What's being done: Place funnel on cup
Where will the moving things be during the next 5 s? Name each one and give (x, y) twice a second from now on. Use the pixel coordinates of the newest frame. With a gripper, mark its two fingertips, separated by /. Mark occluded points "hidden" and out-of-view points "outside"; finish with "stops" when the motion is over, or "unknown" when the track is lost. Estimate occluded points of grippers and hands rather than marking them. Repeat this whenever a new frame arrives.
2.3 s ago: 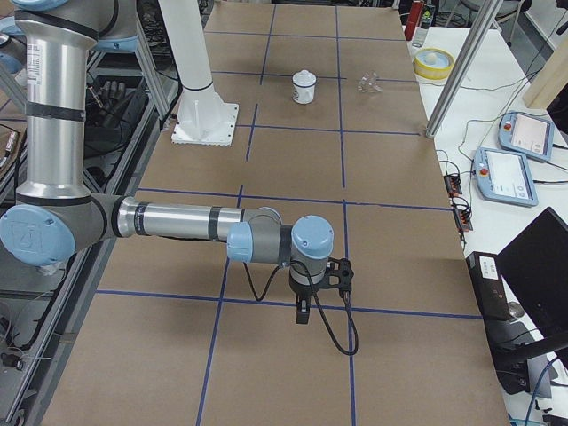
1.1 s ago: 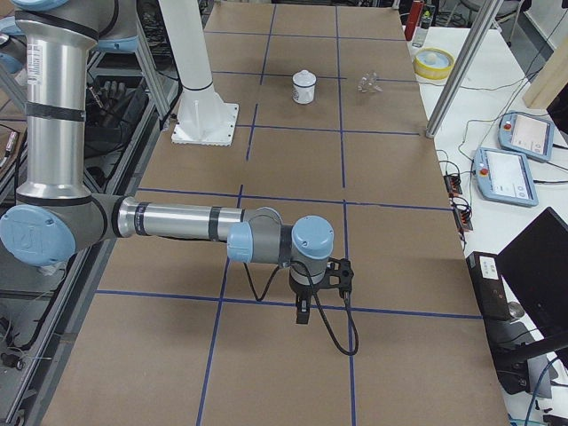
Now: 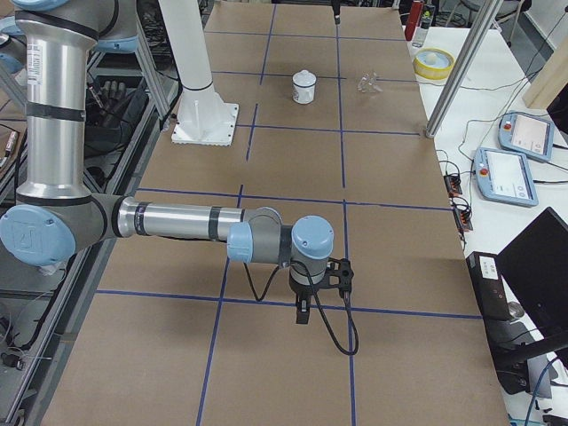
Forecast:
white cup lid with knob: (304, 78) (304, 78) (304, 78) (304, 78) (304, 78) (304, 78) (304, 78) (303, 74) (296, 53) (290, 50) (285, 66)
robot's left gripper: (333, 29)/(335, 34) (320, 53)/(325, 62) (309, 66)/(313, 76) (303, 69)/(307, 79) (302, 70)/(305, 80) (302, 73)/(304, 80) (302, 74)/(304, 79) (302, 73)/(303, 77) (298, 51)/(299, 54) (287, 41)/(287, 44) (283, 67)/(283, 70)

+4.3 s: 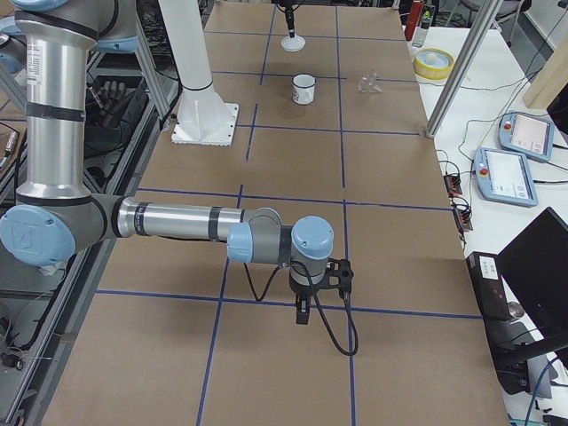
white cup lid with knob: (293, 43) (288, 58) (283, 74) (281, 79) stops
robot's left gripper: (291, 38)/(291, 41) (286, 56)/(286, 59) (281, 72)/(281, 75) (279, 74)/(280, 77) (278, 75)/(279, 79) (281, 67)/(282, 75) (298, 58)/(306, 60) (324, 66)/(337, 63) (350, 76)/(364, 70) (363, 81)/(377, 74) (368, 81)/(379, 76)

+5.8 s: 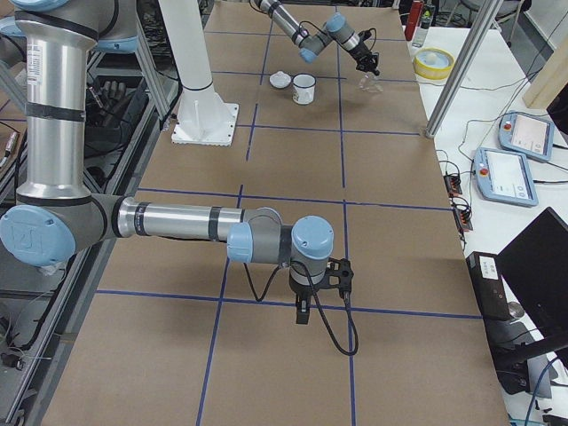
clear glass funnel: (370, 83) (353, 65) (335, 48) (320, 45) (309, 60) (303, 71) (303, 76) stops
robot's left gripper: (378, 73)/(379, 73) (377, 57)/(378, 57) (352, 40)/(353, 40) (318, 45)/(319, 45) (309, 68)/(309, 68) (311, 78)/(311, 78) (308, 84)/(308, 85) (306, 86)/(306, 87) (305, 85)/(307, 88) (306, 70)/(311, 78) (321, 36)/(322, 44)

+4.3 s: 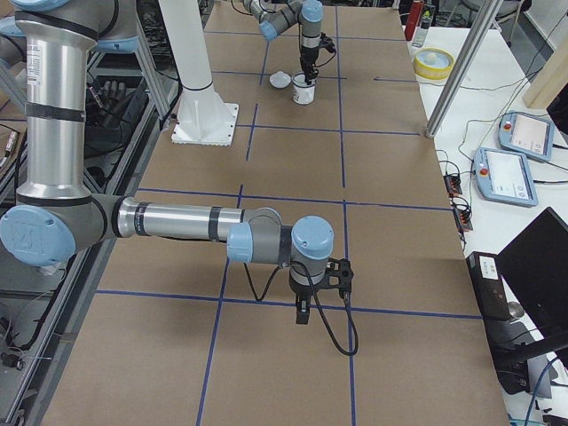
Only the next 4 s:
robot's left gripper: (304, 81)/(309, 87) (314, 52)/(317, 61) (326, 20)/(325, 29) outside/(321, 2) outside stops

